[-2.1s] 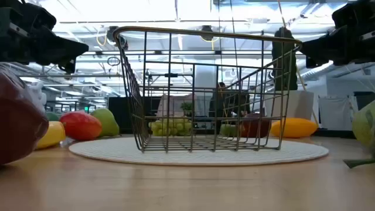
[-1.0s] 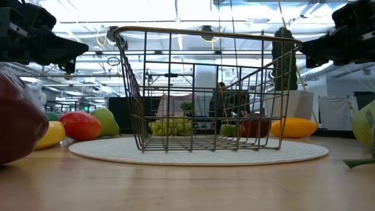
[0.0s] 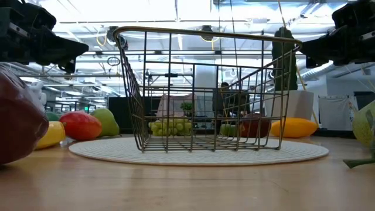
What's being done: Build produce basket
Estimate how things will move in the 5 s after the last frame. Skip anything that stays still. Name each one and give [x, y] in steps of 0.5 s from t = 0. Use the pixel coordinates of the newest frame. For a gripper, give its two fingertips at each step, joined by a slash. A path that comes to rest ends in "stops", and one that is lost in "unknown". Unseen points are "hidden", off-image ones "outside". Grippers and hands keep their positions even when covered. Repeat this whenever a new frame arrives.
robot's left gripper: [88, 48]/[87, 48] [88, 48]/[87, 48] [88, 48]/[87, 48] [88, 48]/[87, 48] [88, 48]/[87, 48] [88, 48]/[87, 48] [88, 48]/[87, 48] [88, 44]/[87, 44] [88, 5]/[87, 3] outside outside
robot's right gripper: [297, 57]/[297, 57] [297, 57]/[297, 57] [297, 57]/[297, 57] [297, 57]/[297, 57] [297, 32]/[297, 32] outside outside outside outside outside outside

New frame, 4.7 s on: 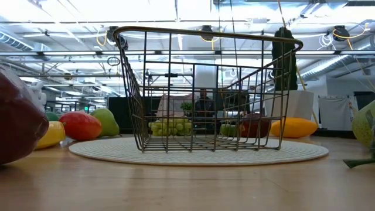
orange mango: [294, 128] [294, 128] [294, 128] [294, 128] [294, 128] [294, 128] [294, 128] [290, 127] [286, 127] [284, 127] [285, 122]
robot's right gripper: outside outside outside [275, 1]/[275, 1] [298, 58]/[302, 60] [312, 99]/[325, 101] [296, 111]/[309, 110] [298, 123]/[309, 120] [291, 125]/[299, 123] [290, 124]/[296, 123] [290, 116]/[297, 120]

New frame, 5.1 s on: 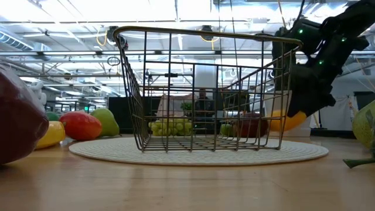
orange mango: [285, 120] [267, 80] [248, 40] hidden hidden hidden hidden hidden hidden hidden hidden
robot's right gripper: [290, 112]/[297, 117] [283, 83]/[289, 95] [255, 24]/[256, 40] outside outside outside outside outside outside outside outside

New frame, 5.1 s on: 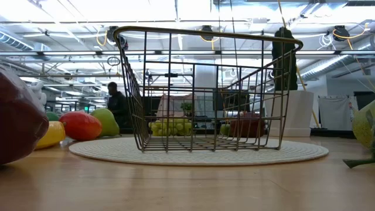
orange mango: hidden hidden hidden hidden hidden hidden hidden hidden hidden [173, 0] [186, 29]
robot's left gripper: outside outside outside outside outside outside outside outside outside outside [190, 41]/[195, 27]

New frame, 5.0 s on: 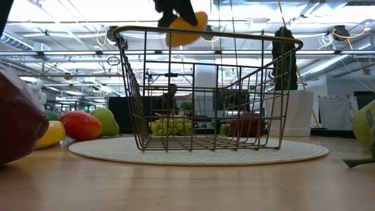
orange mango: [186, 29] [190, 78] [184, 99] [182, 104] [180, 120] [180, 124] stops
robot's left gripper: [190, 41]/[195, 27] [192, 92]/[199, 85] [184, 108]/[191, 107] [181, 108]/[190, 108] [176, 101]/[187, 101] [171, 35]/[183, 25] outside outside outside outside outside

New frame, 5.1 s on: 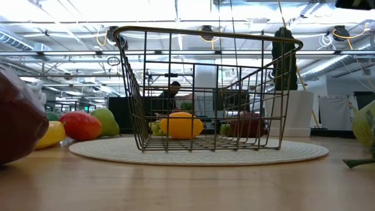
yellow-green pear: [371, 124] [371, 124] [371, 124] [371, 124] [371, 124] [365, 78] hidden hidden hidden hidden hidden

